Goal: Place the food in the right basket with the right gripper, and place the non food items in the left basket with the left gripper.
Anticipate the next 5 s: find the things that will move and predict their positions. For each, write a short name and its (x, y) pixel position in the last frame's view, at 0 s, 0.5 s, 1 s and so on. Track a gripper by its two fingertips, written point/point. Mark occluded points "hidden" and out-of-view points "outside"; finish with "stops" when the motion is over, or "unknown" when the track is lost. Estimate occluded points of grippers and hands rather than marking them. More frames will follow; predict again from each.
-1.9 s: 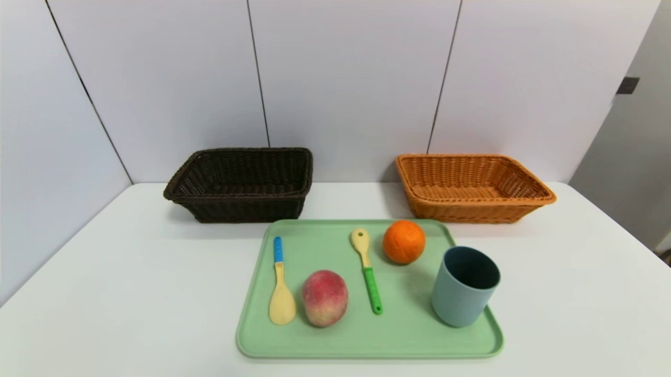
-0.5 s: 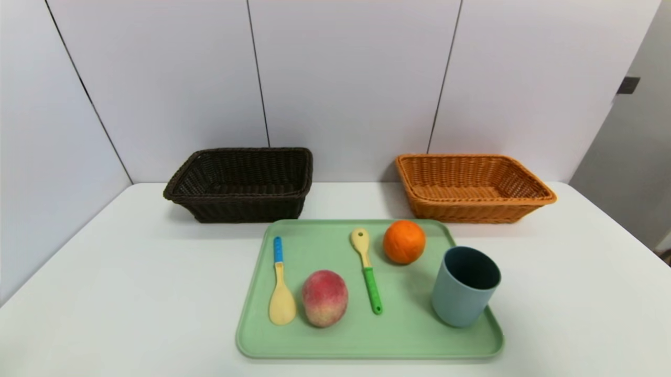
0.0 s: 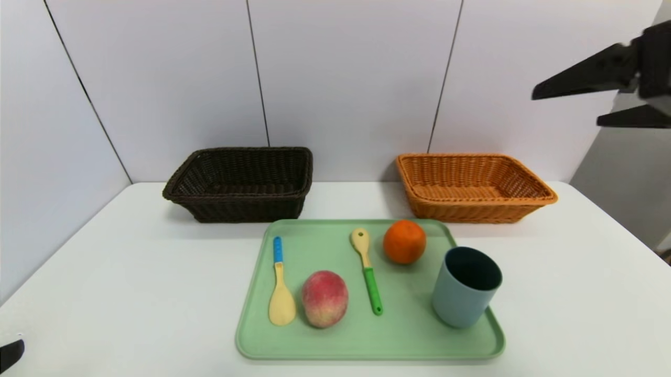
pink peach: (325, 298) (325, 298) (325, 298) (325, 298) (325, 298) (325, 298) (325, 298) (325, 298) (325, 298) (327, 298) (336, 255)
left gripper: (23, 345)/(0, 327) (29, 346)/(0, 327) (68, 305)/(8, 289) (104, 272)/(40, 256) (139, 247)/(78, 231) (151, 247)/(91, 230) (153, 248)/(94, 230) (154, 250)/(95, 231) (154, 251)/(95, 231) (153, 257)/(94, 236) (148, 258)/(89, 237)
right gripper: (532, 95)/(597, 121) (425, 161)/(499, 169) (344, 203)/(422, 205) (303, 255)/(372, 249) (296, 280)/(364, 274) (292, 288)/(360, 282) (291, 293)/(358, 286) (291, 298)/(357, 289) (290, 300)/(356, 291) (298, 300)/(351, 291) (310, 256)/(358, 251)

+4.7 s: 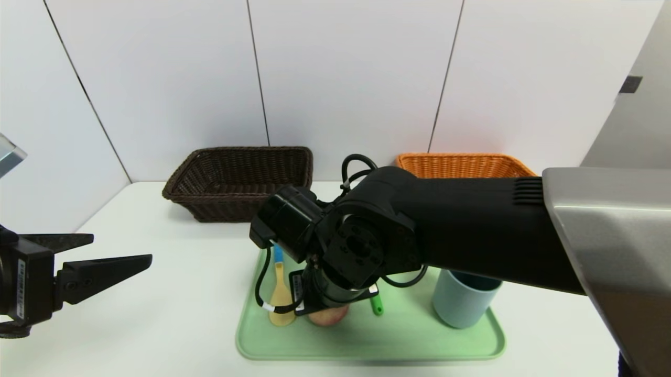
pink peach: (327, 297) (340, 234) (353, 171) (451, 127) (473, 154) (475, 171) (476, 186) (487, 192) stops
left gripper: (152, 259)/(93, 238) (146, 258)/(87, 237) (141, 258)/(81, 236) (135, 258)/(76, 236) (133, 255)/(75, 233) (132, 253)/(73, 231) (130, 252)/(71, 229) (146, 248)/(94, 217) (214, 261)/(171, 223) (293, 275)/(248, 233) (358, 306)/(309, 250)
right gripper: (302, 299)/(349, 291) (314, 234)/(362, 231) (326, 169)/(374, 171) (428, 123)/(472, 129) (453, 151)/(493, 156) (453, 162)/(500, 169) (451, 171)/(506, 179) (460, 148)/(517, 156) (491, 101)/(550, 112) (542, 81)/(602, 93) (592, 98)/(650, 108)

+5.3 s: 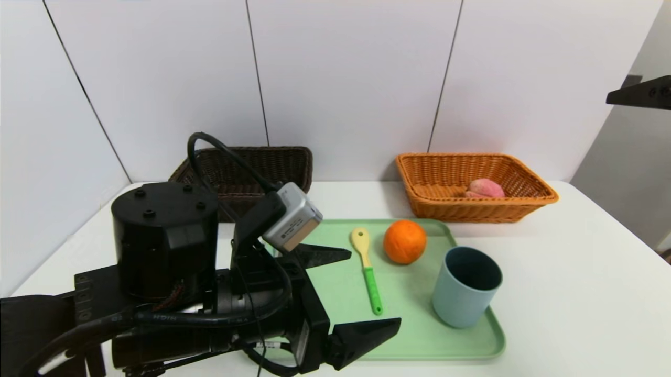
blue-grey cup: (465, 287) (465, 287) (465, 287) (465, 287) (465, 287) (465, 287) (465, 287) (465, 287) (470, 278) (445, 252) (360, 190)
left gripper: (401, 324)/(351, 253) (442, 332)/(390, 259) (456, 330)/(405, 264) (468, 326)/(418, 265) (481, 322)/(430, 262) (493, 317)/(442, 260) (504, 318)/(452, 261) (515, 319)/(462, 263) (515, 306)/(468, 260) (485, 273)/(446, 238) (397, 202)/(364, 178)
right gripper: (606, 99)/(665, 110) (609, 103)/(668, 114) (609, 114)/(668, 124) (608, 121)/(667, 130) (607, 126)/(666, 134) (606, 130)/(665, 138) (606, 136)/(665, 144) (606, 142)/(665, 149) (604, 145)/(662, 153) (599, 148)/(657, 155) (589, 149)/(648, 156)

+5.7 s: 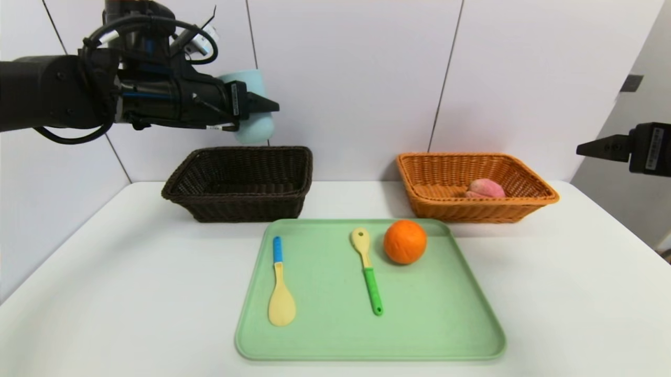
blue-grey cup: (247, 107) (235, 137) (226, 161) (228, 169) (235, 176) stops
left gripper: (280, 107)/(256, 98) (261, 137)/(241, 128) (247, 161)/(230, 151) (247, 165)/(228, 154) (245, 163)/(218, 147) (219, 145)/(193, 133) (193, 135)/(165, 128) (168, 167)/(130, 163) (159, 173)/(118, 170) (151, 166)/(108, 164) (144, 154)/(100, 154)
right gripper: (577, 151)/(635, 157) (573, 154)/(631, 161) (569, 158)/(627, 164) (568, 161)/(625, 167) (557, 160)/(615, 166) (513, 157)/(572, 161) (465, 161)/(525, 164) (405, 213)/(468, 211) (381, 242)/(443, 240) (375, 246)/(435, 245) (374, 247)/(434, 246)

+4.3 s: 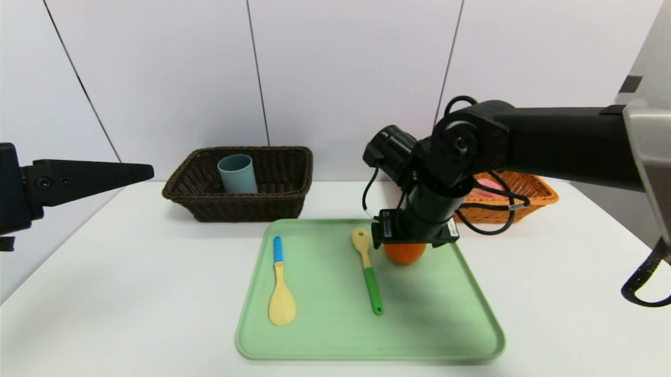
orange fruit: (404, 242) (404, 242) (404, 242) (407, 242) (406, 210) (427, 168) (443, 156) (446, 177) (441, 182) stops
left gripper: (154, 172)/(111, 169) (145, 156)/(101, 155) (142, 152)/(97, 152) (139, 151)/(95, 151) (141, 162)/(97, 161) (151, 176)/(107, 173) (164, 185)/(121, 181) (175, 189)/(132, 184) (176, 190)/(133, 184) (171, 192)/(125, 186) (164, 194)/(116, 188)
right gripper: (375, 246)/(436, 245) (373, 247)/(433, 246) (376, 247)/(436, 246) (383, 246)/(431, 244) (383, 210)/(427, 212) (405, 164)/(447, 170) (424, 151)/(462, 159) (428, 173)/(465, 181) (423, 176)/(468, 184) (414, 175)/(465, 181) (405, 174)/(460, 178)

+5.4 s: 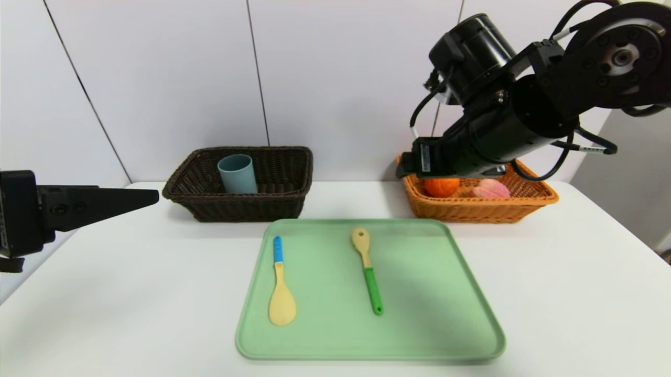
green-handled wooden spoon: (367, 269) (367, 269) (367, 269) (367, 269) (367, 269) (367, 269) (367, 269) (372, 270) (373, 263) (357, 219) (334, 159)
left gripper: (159, 196)/(109, 190) (157, 204)/(104, 196) (156, 212)/(99, 203) (154, 218)/(96, 208) (156, 216)/(97, 208) (156, 216)/(97, 207) (155, 216)/(96, 207) (152, 216)/(93, 207) (147, 219)/(88, 209) (146, 224)/(88, 213) (149, 228)/(90, 218)
right gripper: (397, 174)/(456, 175) (379, 207)/(437, 206) (361, 240)/(419, 237) (347, 268)/(404, 263) (349, 273)/(404, 267) (350, 276)/(406, 271) (352, 277)/(403, 272) (364, 277)/(389, 274) (369, 269)/(380, 268) (353, 227)/(365, 226) (331, 171)/(343, 171)

